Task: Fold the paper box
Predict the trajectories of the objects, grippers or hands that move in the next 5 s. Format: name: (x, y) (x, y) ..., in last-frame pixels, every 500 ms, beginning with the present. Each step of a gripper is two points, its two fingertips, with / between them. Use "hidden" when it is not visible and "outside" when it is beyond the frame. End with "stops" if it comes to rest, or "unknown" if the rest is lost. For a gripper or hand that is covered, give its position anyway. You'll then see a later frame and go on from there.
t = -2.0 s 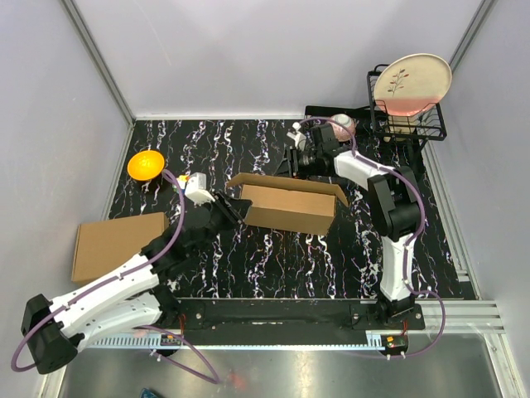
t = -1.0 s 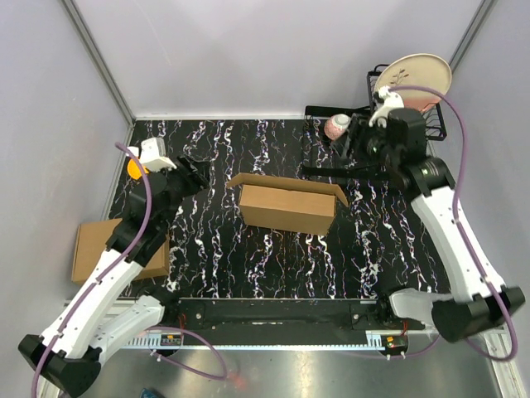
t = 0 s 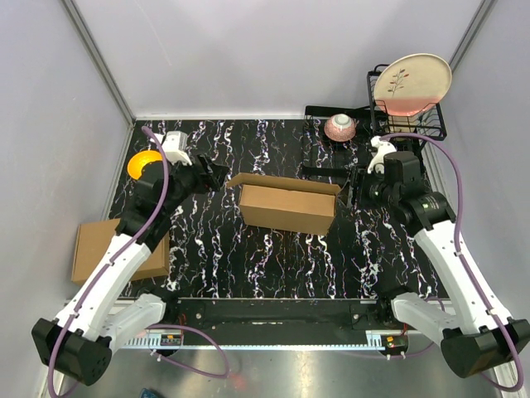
left gripper: (229, 168)/(221, 187) (232, 168)/(224, 187) (234, 172)/(224, 189) (236, 172)/(226, 189) (237, 173)/(228, 187) (238, 172)/(231, 184) (239, 171)/(232, 182) (239, 173)/(233, 181) (239, 174)/(235, 179) stops
right gripper: (340, 193)/(350, 207) (338, 193)/(348, 206) (338, 193)/(349, 202) (339, 192)/(349, 201) (338, 192)/(347, 200) (337, 192)/(346, 199) (337, 191)/(345, 198) (336, 191)/(343, 197) (335, 190)/(342, 197) (332, 188)/(339, 194) (330, 186)/(336, 192)

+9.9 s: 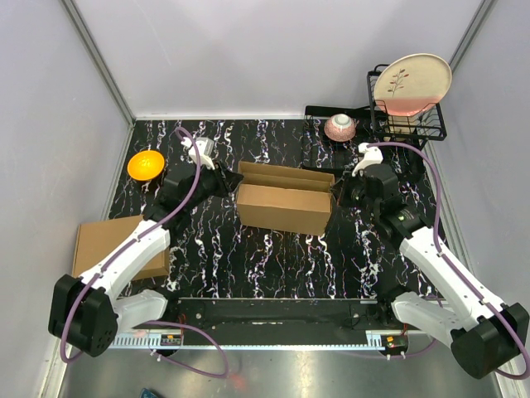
left gripper: (244, 175)/(238, 182) (243, 174)/(238, 180) (242, 174)/(238, 178) (240, 171)/(238, 175) (239, 169)/(237, 173) (238, 182)/(235, 184) (238, 182)/(235, 185) (237, 180)/(231, 188) (225, 174)/(219, 189) (204, 166)/(199, 187) (245, 226)/(232, 245)
right gripper: (330, 188)/(334, 192) (330, 188)/(334, 192) (330, 188)/(334, 192) (330, 188)/(333, 193) (329, 189)/(332, 193) (327, 194)/(331, 199) (328, 202)/(337, 212) (330, 191)/(337, 203) (329, 176)/(335, 189) (326, 158)/(330, 172) (302, 138)/(304, 151)

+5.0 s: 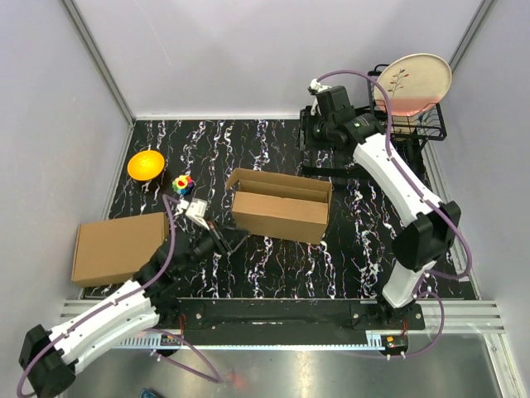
left gripper: (249, 231)/(235, 250) (276, 242)/(260, 262) (281, 233)/(265, 253) (284, 229)/(271, 249) (287, 225)/(274, 244) (287, 224)/(274, 243) (285, 220)/(273, 240) (284, 219)/(271, 239) (283, 219)/(270, 239) (277, 215)/(264, 239) (236, 181)/(229, 205)
right gripper: (300, 136)/(301, 149) (289, 144)/(294, 157) (287, 162)/(294, 176) (286, 170)/(293, 186) (286, 174)/(293, 190) (284, 174)/(292, 191) (284, 167)/(293, 184) (290, 161)/(299, 179) (296, 158)/(304, 175) (317, 149)/(323, 165) (336, 158)/(340, 172)

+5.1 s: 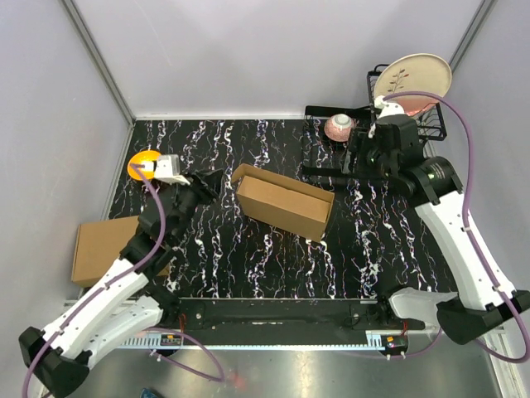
left gripper: (224, 170)/(218, 195) (229, 171)/(223, 192) (244, 169)/(233, 186) (245, 169)/(235, 183) (242, 170)/(236, 178) (242, 166)/(239, 170) (243, 167)/(240, 171) (243, 173)/(240, 176) stops
right gripper: (341, 161)/(345, 174) (330, 195)/(339, 205) (330, 197)/(339, 208) (327, 200)/(337, 210) (322, 202)/(334, 209) stops

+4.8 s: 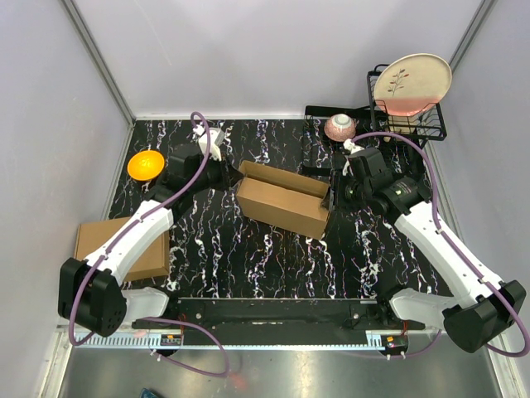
right gripper: (320, 205)/(331, 211) (322, 206)/(330, 211) (322, 206)/(330, 211) (320, 204)/(328, 209) (320, 200)/(327, 205) stops

